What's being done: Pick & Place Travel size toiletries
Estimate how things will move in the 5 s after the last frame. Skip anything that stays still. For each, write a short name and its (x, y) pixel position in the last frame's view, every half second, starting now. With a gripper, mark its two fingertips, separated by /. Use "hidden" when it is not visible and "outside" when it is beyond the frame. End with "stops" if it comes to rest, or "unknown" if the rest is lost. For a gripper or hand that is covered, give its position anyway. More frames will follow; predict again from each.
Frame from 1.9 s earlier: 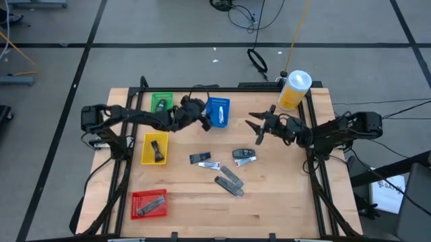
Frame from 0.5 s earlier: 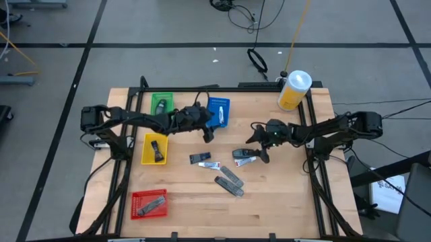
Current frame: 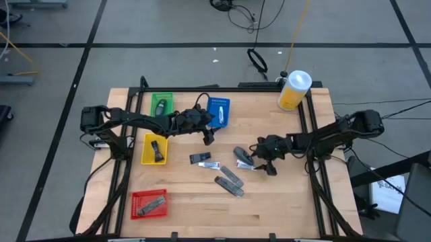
white toothpaste tube: (245, 166) (245, 171) (246, 169) (246, 166) (239, 152) (227, 130) (215, 108) (214, 112) stops
robot's left gripper: (216, 116)/(221, 127) (216, 117)/(220, 128) (217, 120)/(221, 131) (216, 120)/(220, 132) (198, 114)/(206, 123) (191, 109)/(200, 117) (190, 110)/(199, 118) (190, 112)/(199, 120) (191, 114)/(200, 122) (200, 118)/(208, 127) (219, 127)/(223, 139)
robot's right gripper: (254, 168)/(251, 156) (256, 175)/(255, 163) (253, 177)/(251, 166) (252, 174)/(252, 172) (244, 134)/(244, 131) (226, 113)/(228, 111) (219, 111)/(221, 110) (217, 112)/(221, 109) (221, 109)/(226, 101) (251, 136)/(253, 129) (253, 145)/(255, 136)

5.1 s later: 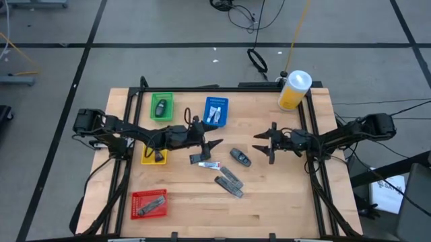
robot's left gripper: (219, 127)/(223, 139) (219, 128)/(223, 139) (219, 131)/(223, 143) (219, 131)/(223, 142) (218, 129)/(223, 140) (211, 135)/(215, 148) (196, 137)/(203, 147) (215, 135)/(221, 146) (236, 147)/(234, 160) (238, 143)/(237, 159) (238, 148)/(237, 157)
robot's right gripper: (253, 145)/(255, 137) (245, 144)/(245, 136) (248, 141)/(247, 135) (261, 148)/(261, 144) (251, 142)/(250, 141) (238, 143)/(238, 138) (238, 153)/(240, 139) (240, 163)/(241, 152) (238, 158)/(239, 151) stops

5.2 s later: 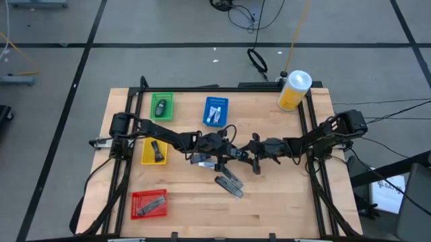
dark gray deodorant stick: (237, 153) (207, 139) hidden (164, 106) stops
robot's left gripper: (237, 149)/(237, 157) (206, 134)/(209, 143) (159, 106)/(167, 110) (157, 103)/(165, 106) (159, 106)/(167, 109) (159, 104)/(169, 109) (172, 98)/(183, 104) (209, 117)/(215, 128) (233, 142)/(233, 157) (225, 162)/(221, 175) (208, 161)/(206, 173)
robot's right gripper: (237, 158)/(238, 150) (237, 153)/(240, 141) stops

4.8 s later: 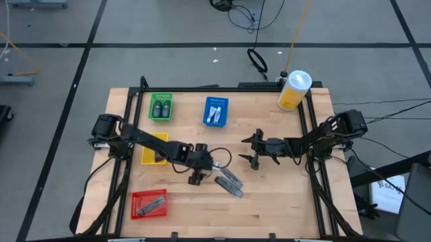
white toothpaste tube: (210, 165) (210, 165) (215, 161) (217, 125) (216, 106) (215, 106) (217, 110) (217, 113) stops
robot's left gripper: (210, 161)/(207, 174) (208, 163)/(207, 171) (215, 164)/(215, 165) (226, 134)/(226, 134) (212, 104)/(213, 105) (214, 108)/(216, 109) (216, 110)/(218, 111) (216, 110)/(221, 113) (218, 104)/(223, 111) (208, 123)/(215, 129) (214, 154)/(216, 163)

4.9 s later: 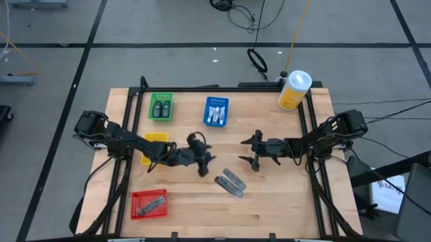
robot's left gripper: (214, 147)/(217, 156) (220, 176)/(220, 182) (225, 178)/(225, 179) (224, 179)/(224, 179) (225, 180)/(225, 181) (226, 178)/(226, 178) (229, 180)/(229, 180) (237, 180)/(237, 180) (236, 199)/(236, 199) (236, 191)/(236, 191) (238, 193)/(238, 193)
robot's right gripper: (238, 156)/(240, 143) (246, 182)/(240, 169) (244, 198)/(237, 186) (239, 193)/(234, 183) (248, 194)/(243, 185) (245, 189)/(240, 183) (240, 189)/(236, 182) (246, 201)/(241, 192) (245, 200)/(244, 191) (241, 195)/(241, 186) (240, 195)/(240, 187)

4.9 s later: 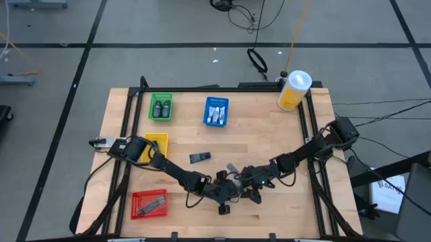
robot's left gripper: (238, 193)/(238, 193) (238, 192)/(239, 192) (239, 191)/(239, 191) (239, 192)/(239, 193) (235, 203)/(235, 203) (230, 185)/(230, 189) (221, 181)/(222, 189) (220, 182)/(221, 191) (221, 188)/(221, 188) (180, 216)/(181, 216) (139, 217)/(139, 217)
robot's right gripper: (240, 195)/(240, 186) (240, 196)/(241, 187) (240, 197)/(240, 189) (241, 192)/(241, 189) (240, 189)/(240, 188) (230, 188)/(230, 188) (229, 187)/(229, 186) (228, 185)/(228, 184) (230, 188)/(229, 186) (235, 196)/(231, 184) (234, 195)/(230, 184)

